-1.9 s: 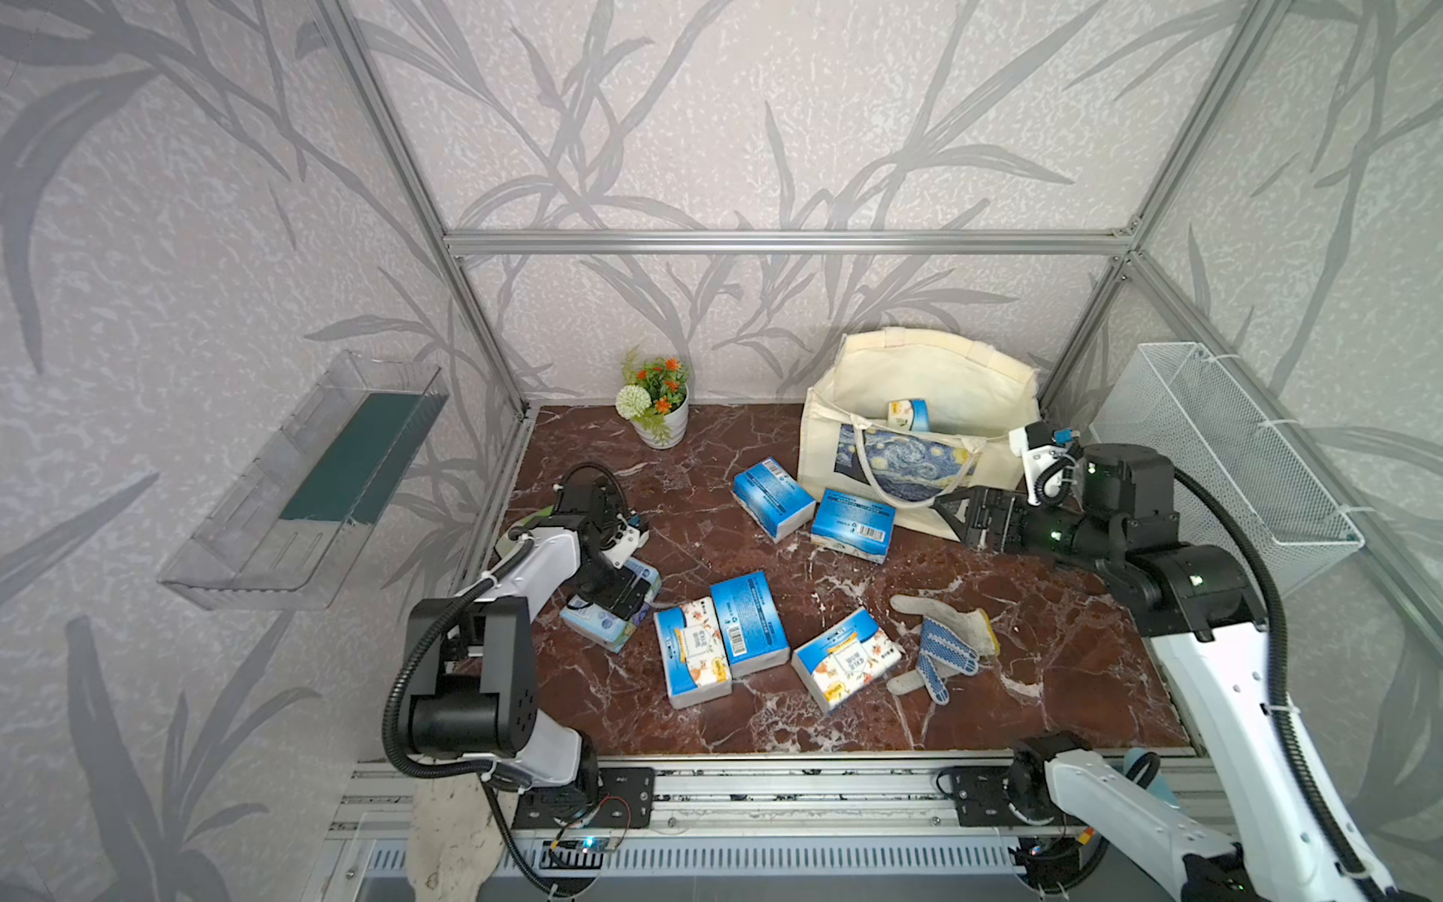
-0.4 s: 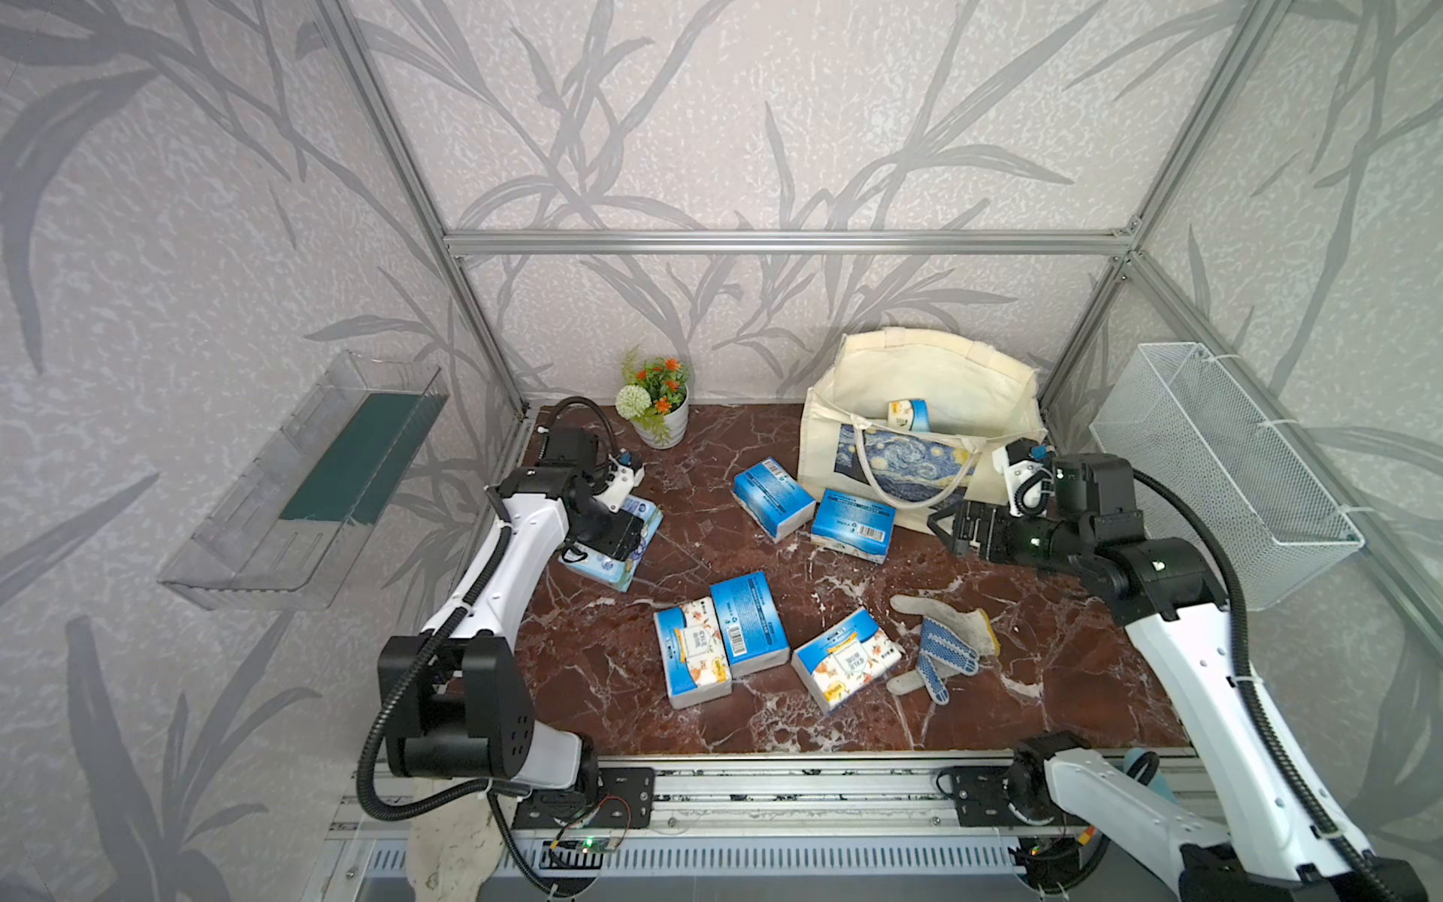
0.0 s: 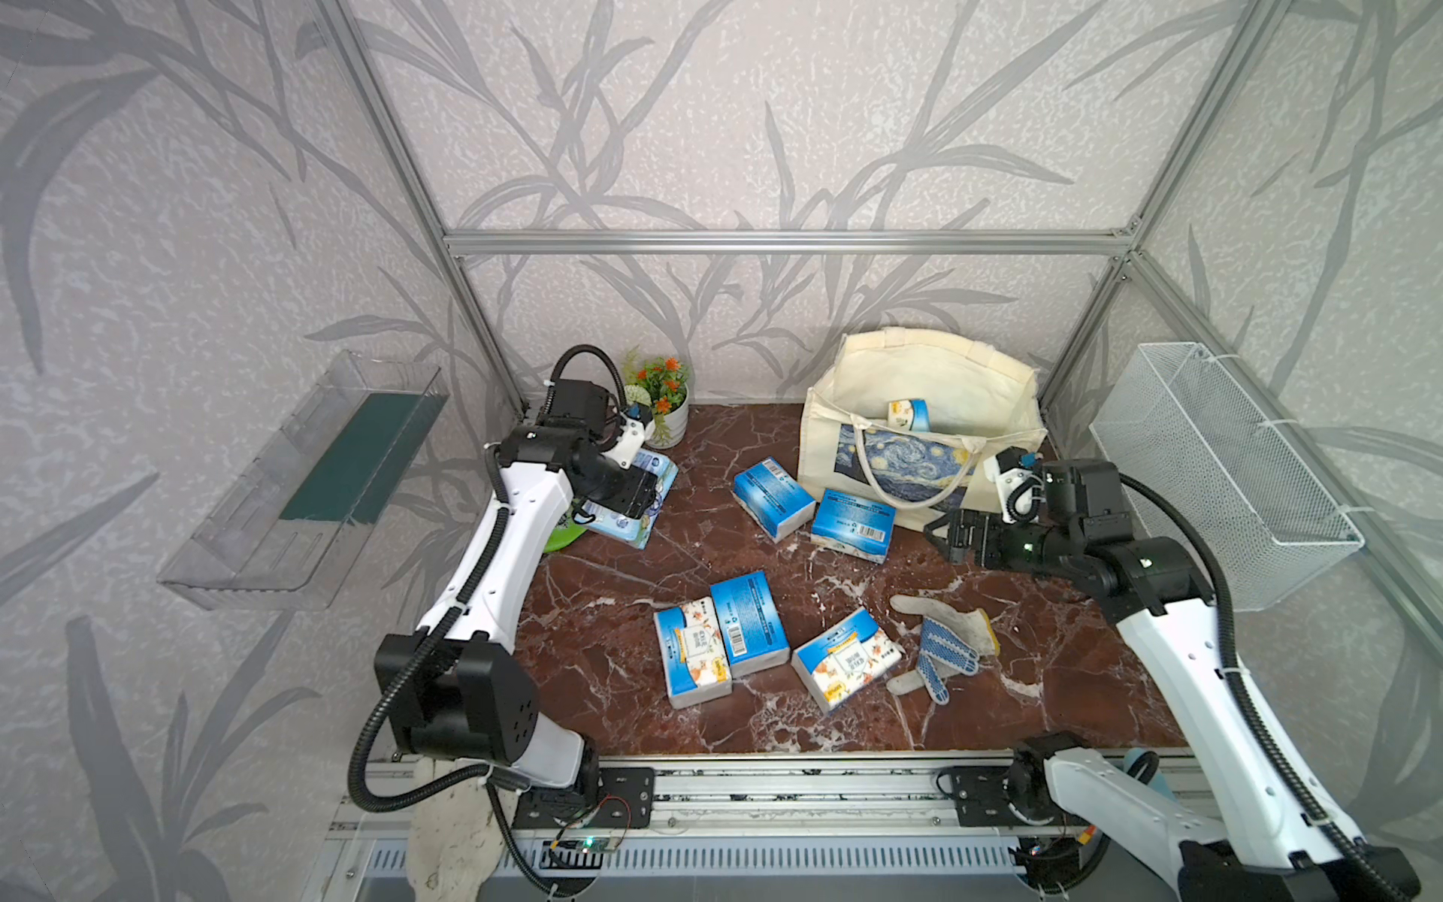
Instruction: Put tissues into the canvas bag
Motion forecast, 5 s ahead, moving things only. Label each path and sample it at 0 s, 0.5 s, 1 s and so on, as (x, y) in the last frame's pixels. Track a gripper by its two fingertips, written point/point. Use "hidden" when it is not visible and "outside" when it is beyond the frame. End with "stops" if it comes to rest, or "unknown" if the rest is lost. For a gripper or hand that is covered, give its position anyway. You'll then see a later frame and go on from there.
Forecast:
pale blue tissue pack: (629, 496) (683, 419) (753, 377) (835, 361) (879, 353) (895, 368) (903, 383) (900, 390) (900, 392) (895, 408) (895, 408)
robot's left gripper: (617, 484)/(654, 500) (671, 404)/(709, 421) (739, 361)/(776, 379) (822, 338)/(859, 359) (859, 320)/(896, 343) (878, 346)/(911, 370) (884, 354)/(920, 386) (878, 361)/(917, 398) stops
robot's right gripper: (926, 531)/(977, 538) (927, 536)/(979, 544) (924, 557)/(976, 566) (914, 572)/(966, 583) (915, 587)/(969, 599) (914, 598)/(968, 610) (912, 596)/(966, 608) (908, 593)/(962, 605) (907, 590)/(961, 602) (905, 591)/(959, 603) (917, 584)/(975, 597)

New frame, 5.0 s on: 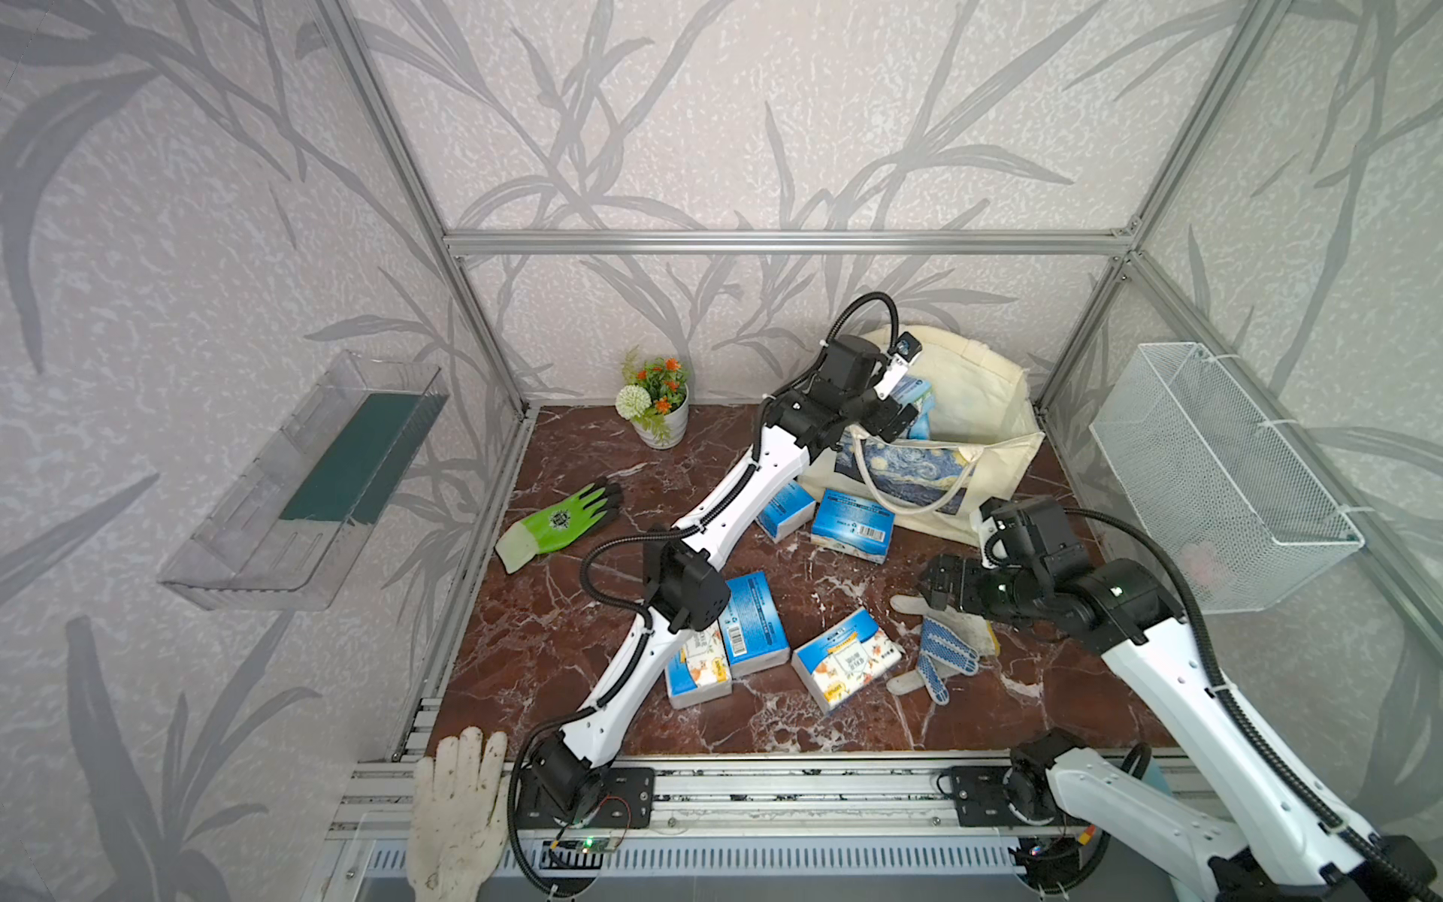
robot's left gripper: (877, 369)/(917, 409) (881, 365)/(922, 406) (884, 352)/(927, 400) (821, 379)/(865, 434) (711, 458)/(757, 510) (685, 529)/(724, 579) (676, 577)/(710, 628) (702, 550)/(737, 596) (715, 538)/(752, 580) stops
robot's right gripper: (917, 584)/(975, 597) (932, 575)/(993, 589) (924, 565)/(981, 578) (917, 548)/(975, 561) (941, 539)/(998, 556) (928, 548)/(983, 559) (897, 609)/(955, 618) (897, 632)/(951, 665) (865, 632)/(918, 670) (851, 624)/(900, 670) (841, 619)/(887, 668)

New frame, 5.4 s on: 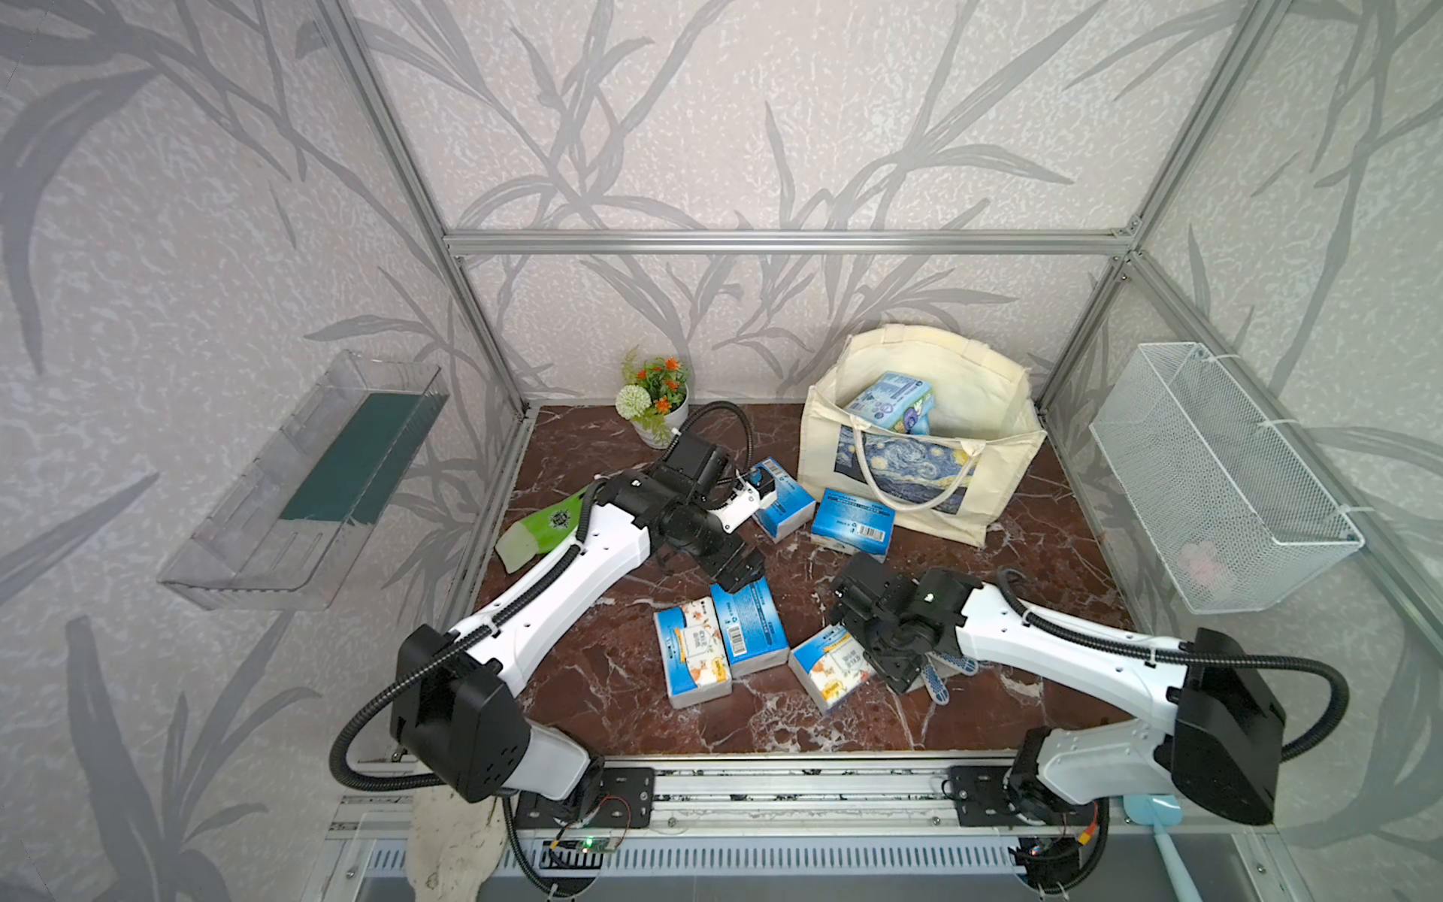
blue and white floral tissue pack: (843, 658) (841, 658) (839, 661) (837, 661) (838, 655) (848, 629) (801, 564) (789, 506) (829, 433) (891, 354) (963, 359)
robot's left gripper: (725, 534)/(762, 576) (726, 531)/(763, 573) (725, 533)/(762, 574) (724, 532)/(761, 574) (724, 532)/(761, 573) (724, 522)/(761, 564) (694, 507)/(734, 549) (657, 495)/(702, 530) stops
robot's right gripper: (839, 620)/(883, 670) (836, 620)/(880, 669) (830, 622)/(875, 668) (826, 626)/(869, 661) (830, 627)/(867, 650) (835, 603)/(874, 616) (778, 551)/(815, 555) (757, 495)/(791, 495) (790, 420)/(823, 419) (875, 334)/(906, 341) (947, 337)/(987, 344)

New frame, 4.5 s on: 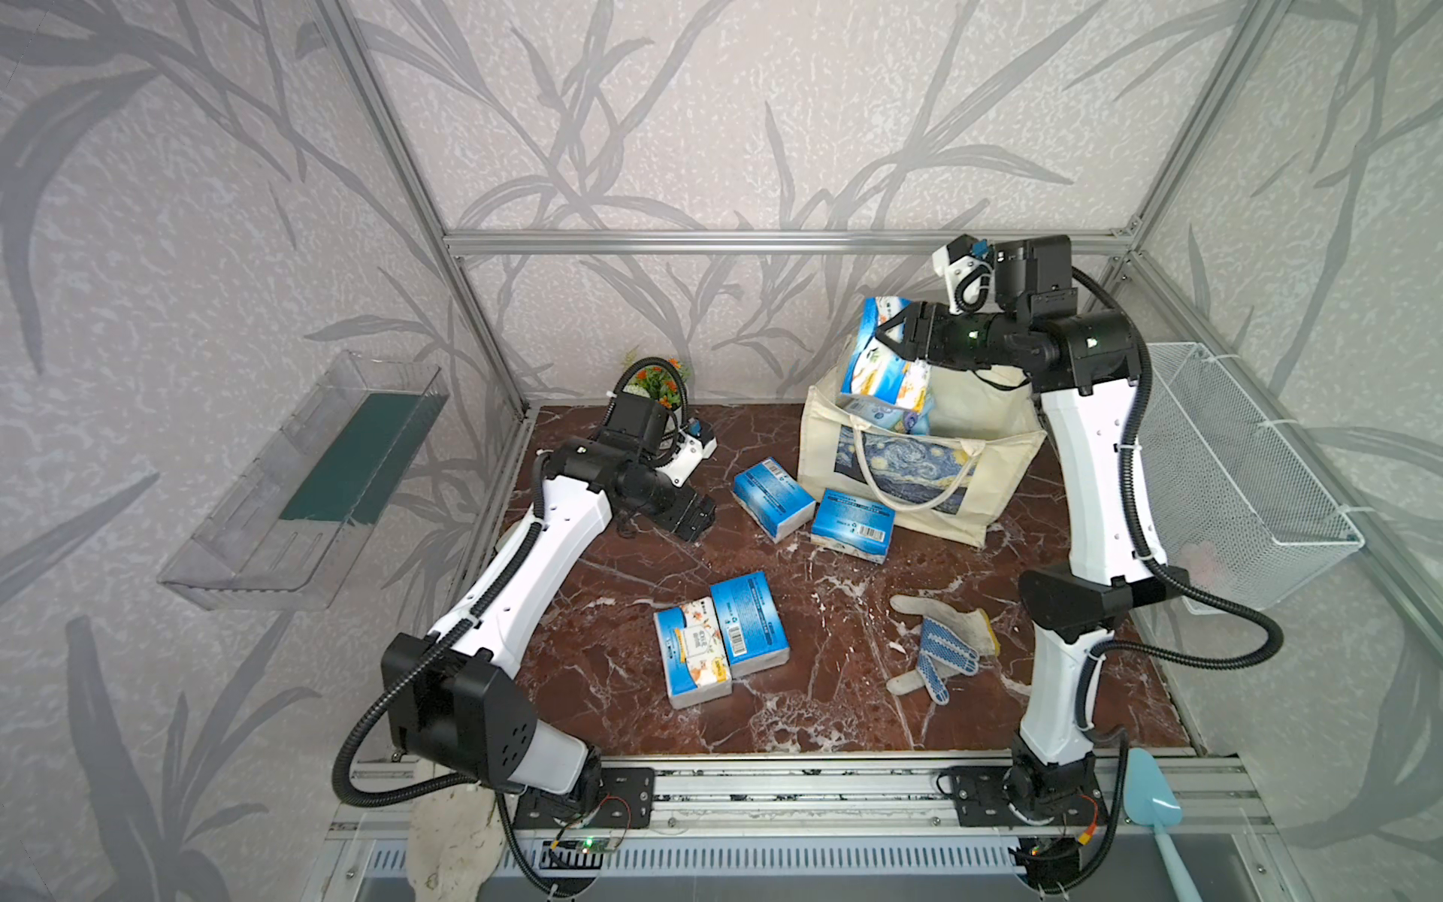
blue and white floral tissue pack: (891, 354) (963, 359) (976, 383) (955, 400) (941, 415) (954, 424) hidden hidden hidden hidden hidden
robot's left gripper: (667, 491)/(711, 521) (667, 497)/(710, 526) (669, 484)/(714, 513) (670, 483)/(716, 512) (671, 483)/(716, 512) (671, 483)/(716, 512) (670, 482)/(717, 513) (675, 491)/(717, 527) (669, 512)/(711, 550) (662, 538)/(697, 582) (646, 600)/(662, 655)
robot's right gripper: (875, 334)/(906, 341) (947, 337)/(987, 344) (963, 360)/(1007, 365) (948, 396)/(990, 400) (904, 411)/(942, 418) (928, 424)/(976, 426) (932, 409)/(993, 412) (930, 382)/(991, 389) (942, 343)/(1004, 352) (966, 368)/(1031, 375) (965, 500)/(1024, 505)

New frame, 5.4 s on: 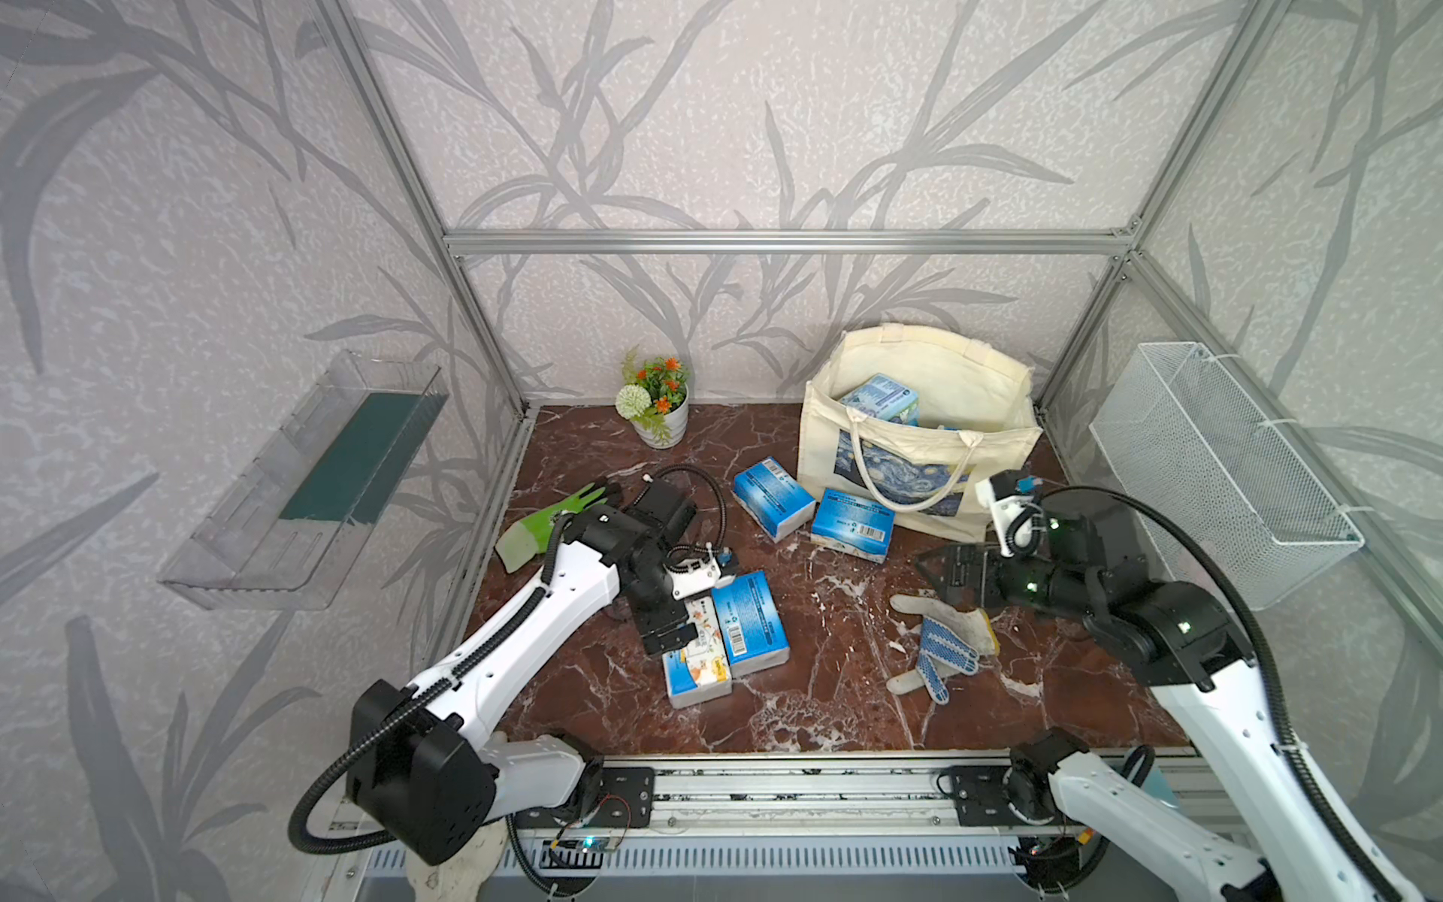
bright blue tissue pack: (749, 622) (749, 622) (749, 622) (749, 622) (751, 622) (758, 620) (762, 616) (749, 537) (735, 419) (789, 356) (866, 309)
robot's left gripper: (661, 588)/(680, 647) (618, 534)/(669, 566) (610, 526)/(667, 546) stops
robot's right gripper: (916, 559)/(968, 557) (791, 618)/(849, 593) (725, 632)/(780, 604) (721, 628)/(775, 600) (723, 626)/(777, 603) (732, 624)/(779, 604) (741, 618)/(777, 602) (728, 541)/(764, 525) (715, 421)/(748, 409) (769, 357)/(800, 353) (843, 308)/(877, 309)

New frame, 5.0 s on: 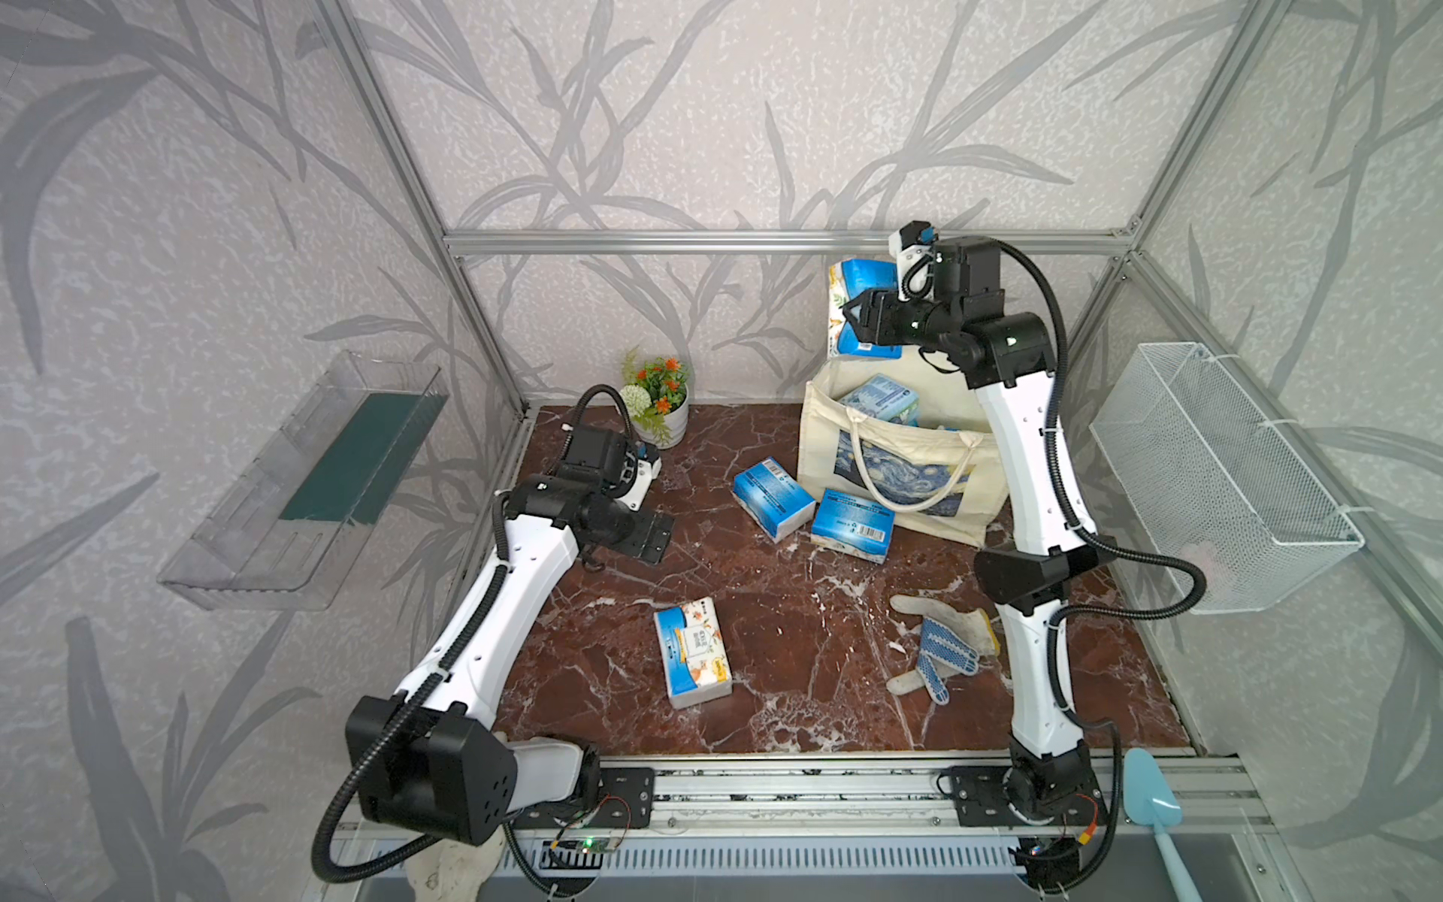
bright blue tissue pack: (866, 309) (888, 341) (887, 370) (894, 399) (908, 419) (927, 424) stops
robot's left gripper: (613, 521)/(667, 540) (615, 522)/(669, 541) (617, 524)/(671, 543) (620, 524)/(674, 544) (622, 524)/(675, 544) (624, 525)/(676, 545) (628, 535)/(663, 584) (683, 578)/(658, 643) (709, 610)/(664, 661) stops
robot's right gripper: (843, 308)/(877, 309) (862, 353)/(899, 353) (861, 377)/(901, 378) (869, 383)/(917, 384) (898, 383)/(952, 382) (922, 375)/(981, 375) (922, 359)/(980, 363) (948, 337)/(1006, 345) (986, 485)/(1048, 491) (990, 537)/(1051, 548) (990, 549)/(1051, 561)

